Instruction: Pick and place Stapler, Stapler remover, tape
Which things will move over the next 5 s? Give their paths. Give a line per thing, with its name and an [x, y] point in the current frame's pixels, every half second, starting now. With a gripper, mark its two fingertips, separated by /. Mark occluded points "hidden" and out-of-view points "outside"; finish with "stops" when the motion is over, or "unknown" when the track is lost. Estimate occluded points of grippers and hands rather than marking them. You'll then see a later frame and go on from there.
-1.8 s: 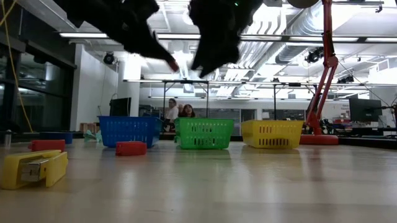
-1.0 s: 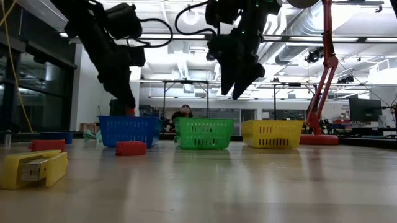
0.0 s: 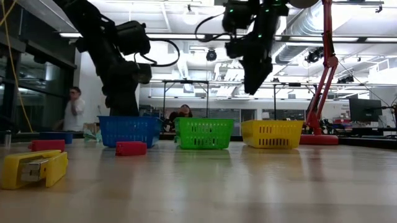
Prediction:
blue stapler: [56, 138] [56, 138] [56, 138] [56, 138] [56, 138] [56, 138] [56, 138] [58, 138] [103, 103] [153, 61] [184, 24]
robot's left gripper: [133, 122]/[135, 118] [130, 102]/[133, 99] [69, 107]/[74, 107] [60, 112]/[65, 114] [55, 123]/[59, 127] [58, 130]/[61, 133] [54, 143]/[59, 145] [57, 143]/[59, 144] [93, 116]/[93, 116] [171, 47]/[172, 45] outside
robot's right gripper: [247, 94]/[251, 95] [274, 87]/[280, 89] [284, 80]/[289, 84] [285, 80]/[289, 84] [285, 80]/[290, 84] [285, 80]/[289, 84] [285, 80]/[289, 84] [285, 79]/[289, 84] [284, 78]/[286, 83] [259, 58]/[262, 66] [226, 12]/[229, 22]

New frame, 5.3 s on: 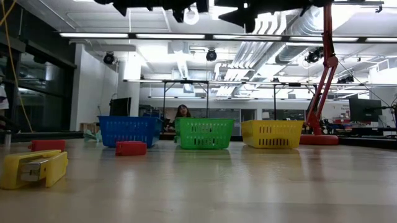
blue stapler: [202, 2] [207, 5] [207, 6] [206, 7] [206, 10] [220, 32] [245, 65] [271, 95] [276, 114] [276, 128] [276, 129]
robot's left gripper: outside outside outside outside [209, 2]/outside [206, 16]/[204, 7] [197, 22]/[197, 14] [181, 18]/[181, 12] [173, 20]/[172, 13] [170, 26]/[169, 20] [165, 36]/[165, 31]
robot's right gripper: [215, 4]/[217, 15] [212, 5]/[214, 16] [206, 10]/[208, 19] [206, 11]/[207, 14] [207, 14]/[207, 14] [216, 30]/[216, 30] [251, 71]/[251, 71] [277, 98]/[277, 98] [283, 117]/[284, 118] [283, 127]/[285, 128] [281, 127]/[287, 128]

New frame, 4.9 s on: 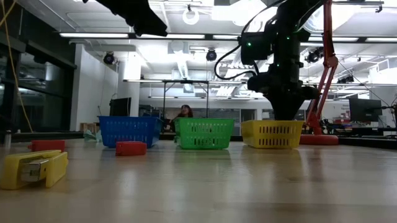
robot's left gripper: [166, 35]/[165, 29] [154, 52]/[156, 48] [135, 92]/[139, 89] [130, 126]/[135, 124] [134, 130]/[139, 128] [133, 130]/[139, 129] [133, 131]/[139, 131] [133, 133]/[139, 133] [128, 134]/[134, 134] [117, 134]/[121, 135] [119, 134]/[122, 135]
robot's right gripper: [281, 127]/[285, 127] [274, 113]/[286, 116] [271, 78]/[282, 84] [275, 72]/[286, 78] stops

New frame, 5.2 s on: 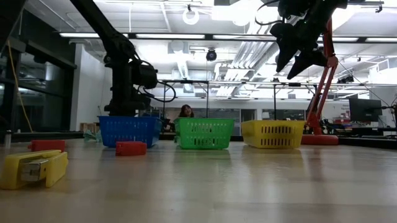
yellow stapler: hidden hidden hidden hidden [165, 99] [193, 61] [221, 24] [231, 11] [234, 11] [236, 16] [249, 43]
robot's left gripper: [120, 134]/[121, 135] [120, 134]/[121, 135] [121, 134]/[121, 135] [129, 128]/[130, 128] [153, 108]/[154, 108] [195, 63]/[196, 62] [224, 19]/[224, 18] [230, 16]/[230, 15] [231, 13]/[231, 12] [230, 19]/[230, 17] [216, 29]/[219, 25]
robot's right gripper: [278, 73]/[287, 79] [278, 74]/[287, 79] [278, 74]/[287, 79] [278, 73]/[287, 79] [269, 65]/[275, 73] [245, 39]/[247, 47] [232, 14]/[235, 22] [229, 1]/[230, 10] [229, 4]/[230, 6] [231, 10]/[231, 11] [244, 41]/[244, 41]

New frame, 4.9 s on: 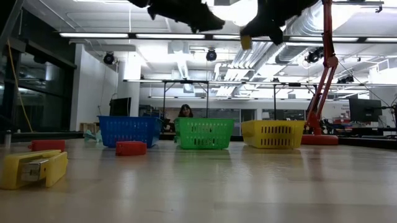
yellow stapler: [246, 38] [262, 72] [265, 95] [265, 105] [266, 107] [267, 110] [265, 114] [262, 118] stops
robot's left gripper: [220, 27]/[222, 23] [195, 31]/[197, 29] [185, 40]/[186, 38] [174, 50]/[175, 48] [163, 56]/[164, 55] [156, 59]/[156, 58] [146, 61]/[145, 62] [139, 64]/[138, 64] [124, 82]/[123, 83] [95, 105]/[99, 107] [91, 122]/[98, 124]
robot's right gripper: [240, 35]/[240, 36] [253, 67]/[253, 68] [265, 95]/[265, 95] [269, 111]/[270, 112] [266, 113]/[267, 113] [263, 113]/[264, 114] [260, 113]/[263, 114] [260, 113]/[267, 115] [256, 101]/[265, 104] [256, 86]/[265, 90] [256, 86]/[265, 90]

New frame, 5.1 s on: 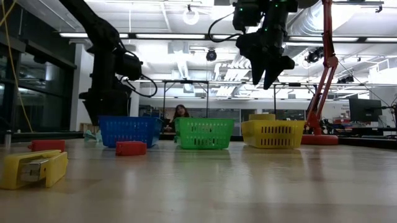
robot's left gripper: [94, 123]/[101, 124] [94, 126]/[105, 128] [86, 134]/[97, 136] [84, 138]/[96, 140] [85, 138]/[99, 140] [86, 138]/[101, 140] [85, 138]/[94, 139] [88, 138]/[92, 139] [112, 122]/[114, 122] [164, 81]/[164, 79] [190, 54]/[189, 52]
robot's right gripper: [256, 86]/[265, 90] [256, 86]/[265, 90] [257, 85]/[265, 89] [257, 85]/[265, 89] [257, 85]/[264, 89] [257, 85]/[264, 89] [257, 85]/[264, 89] [257, 86]/[264, 89] [248, 83]/[252, 87] [218, 68]/[221, 73] [200, 46]/[203, 49]

